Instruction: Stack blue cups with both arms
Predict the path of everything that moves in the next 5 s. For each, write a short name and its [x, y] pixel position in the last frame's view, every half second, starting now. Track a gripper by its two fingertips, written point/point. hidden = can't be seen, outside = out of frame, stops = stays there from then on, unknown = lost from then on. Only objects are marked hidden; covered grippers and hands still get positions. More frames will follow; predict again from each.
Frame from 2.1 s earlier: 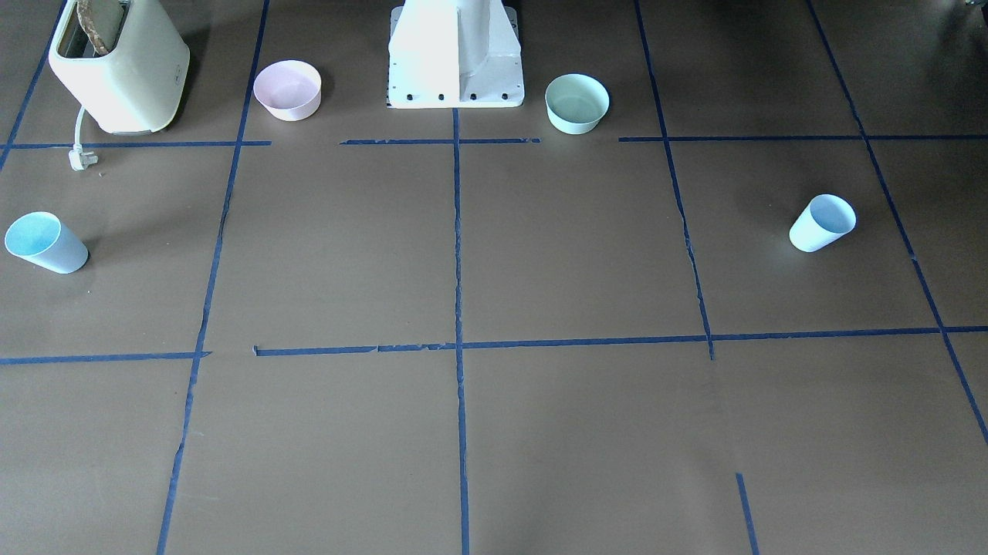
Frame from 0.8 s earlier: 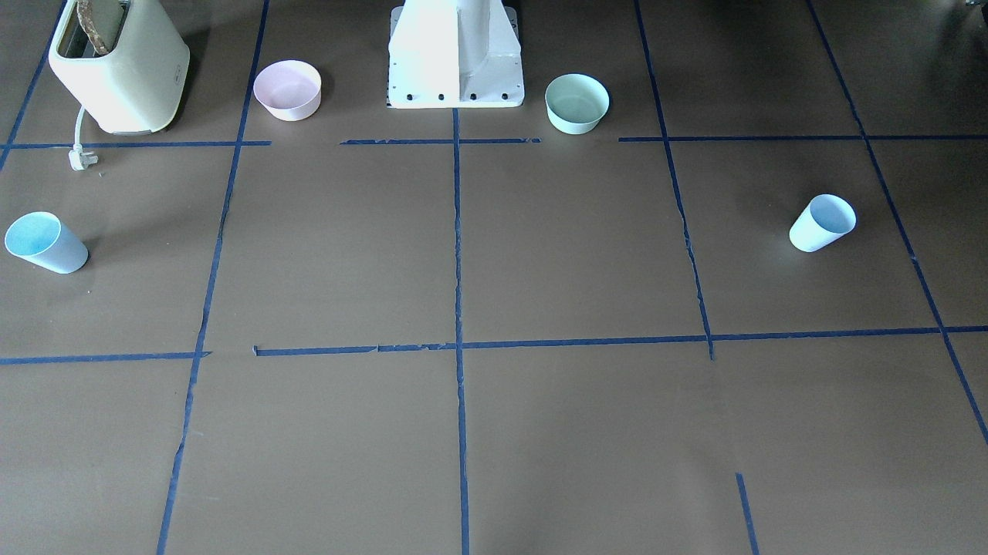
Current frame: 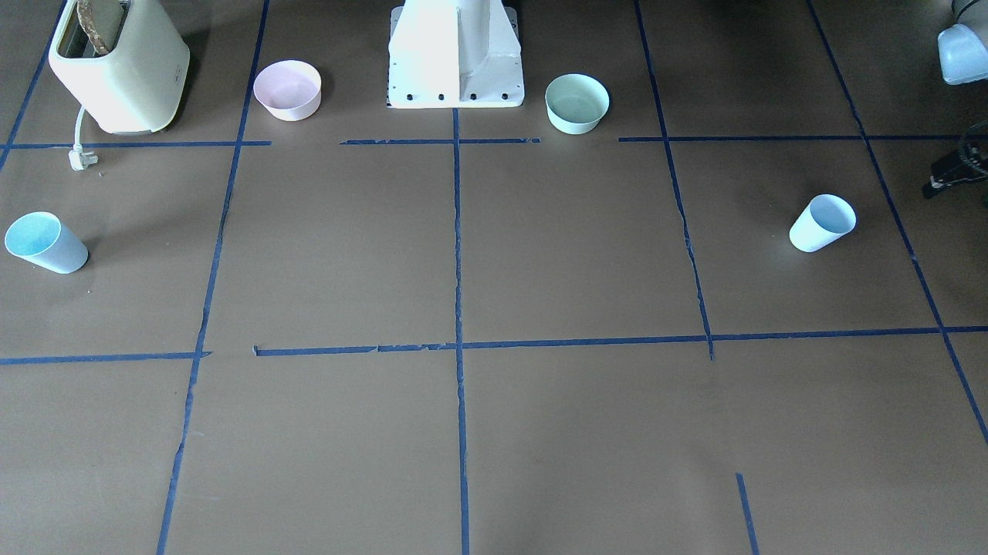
light blue cup: [821, 224] [821, 224] [821, 224] [804, 224] [712, 229] [620, 234] [558, 244] [510, 255] [462, 267] stops
robot's left gripper: [981, 203]/[926, 194] [904, 204]/[856, 199] [887, 205]/[840, 200] [863, 218]/[828, 215] [833, 225]/[831, 225] [685, 239]/[684, 239] [525, 236]/[523, 236] [489, 263]/[487, 263] [481, 264]/[479, 264] [481, 265]/[461, 265] [513, 268]/[456, 270]
robot's right gripper: outside outside outside outside outside outside outside outside outside outside [5, 228]/outside

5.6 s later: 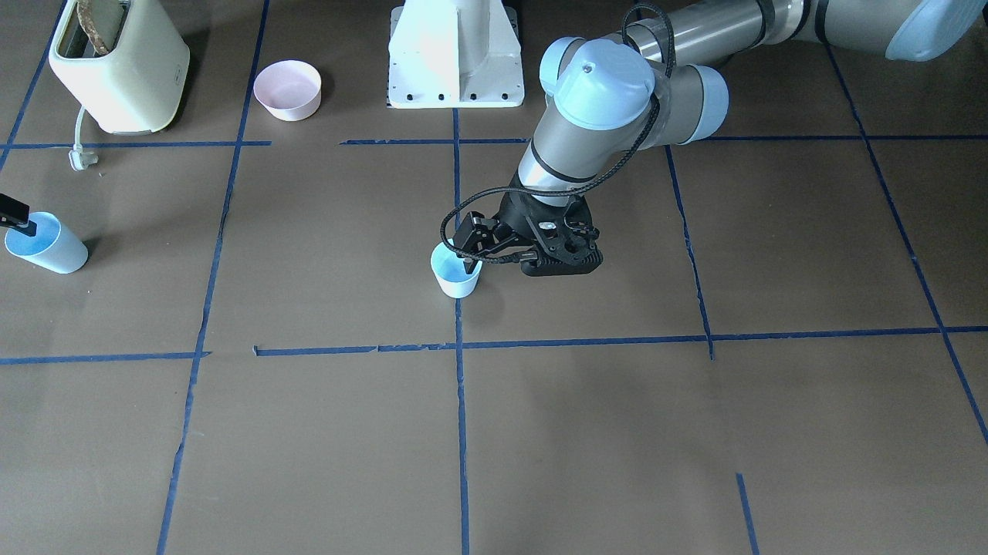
light blue cup: [46, 244] [60, 242] [102, 240] [208, 240] [328, 238] [447, 236] [456, 239] [458, 243] [457, 248] [457, 259] [457, 262]
robot's left gripper: [528, 265]/[469, 267] [539, 259]/[480, 260] [607, 251]/[548, 250] [683, 243]/[627, 242] [724, 239]/[670, 240] [724, 237]/[669, 238] [721, 237]/[667, 237] [719, 236]/[665, 236] [718, 235]/[664, 235] [717, 234]/[663, 234] [727, 235]/[672, 235]
robot's right gripper: [32, 228]/outside [42, 234]/[12, 238] [68, 241]/[66, 242] [205, 244]/[202, 244] [379, 224]/[376, 225] [430, 236]/[428, 236] [432, 239]/[430, 239] [437, 241]/[435, 241] [434, 245]/[432, 245] [442, 247]/[419, 246] [378, 242]/[317, 240]

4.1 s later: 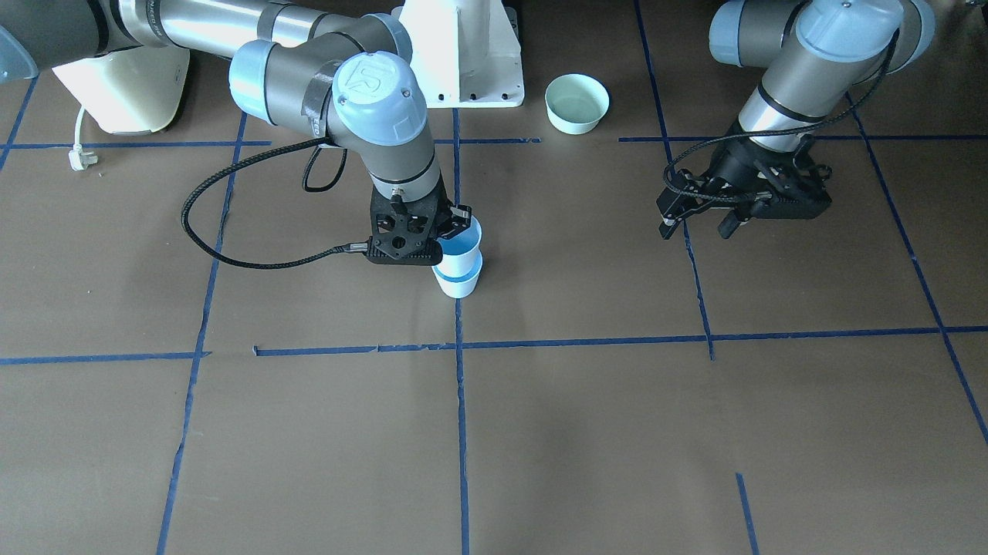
robot's left gripper: [718, 235]/[664, 235] [717, 234]/[663, 234] [736, 237]/[681, 236] [889, 250]/[827, 240] outside outside outside outside outside outside outside
robot's right gripper: [434, 246]/[432, 246] [445, 247]/[414, 246] [355, 241]/[293, 241] [155, 249]/[86, 253] outside outside outside outside outside outside outside

